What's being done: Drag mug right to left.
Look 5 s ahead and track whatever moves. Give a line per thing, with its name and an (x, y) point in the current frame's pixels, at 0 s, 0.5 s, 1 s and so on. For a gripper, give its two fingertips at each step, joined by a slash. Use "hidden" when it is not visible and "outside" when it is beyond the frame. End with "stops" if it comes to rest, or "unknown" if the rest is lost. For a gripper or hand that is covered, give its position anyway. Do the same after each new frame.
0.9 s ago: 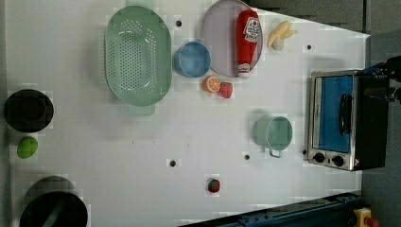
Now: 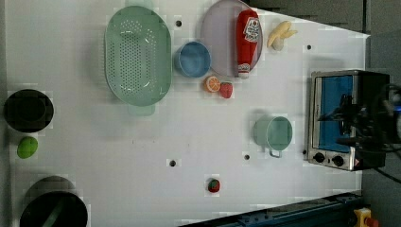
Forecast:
green mug: (273, 134) (273, 134) (273, 134) (273, 134) (270, 133) (262, 132) (250, 133) (235, 134) (225, 134) (212, 133) (197, 132)
black robot gripper: (318, 119)/(336, 141) (286, 124)/(307, 137) (255, 128)/(278, 132) (246, 129)/(266, 131) (249, 131)/(260, 131) (243, 128)/(253, 128) (230, 130)/(240, 131) (215, 130)/(226, 131) (204, 130)/(215, 132) (191, 129)/(202, 131) (174, 129)/(184, 130)

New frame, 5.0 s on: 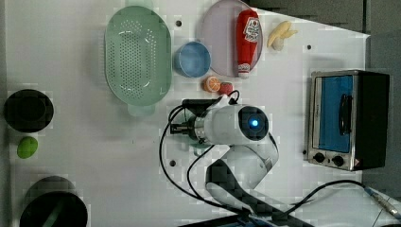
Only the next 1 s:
green mug: (195, 132) (181, 134) (175, 136)
black robot gripper: (172, 129)/(183, 130) (157, 131)/(168, 132) (151, 134)/(164, 134)

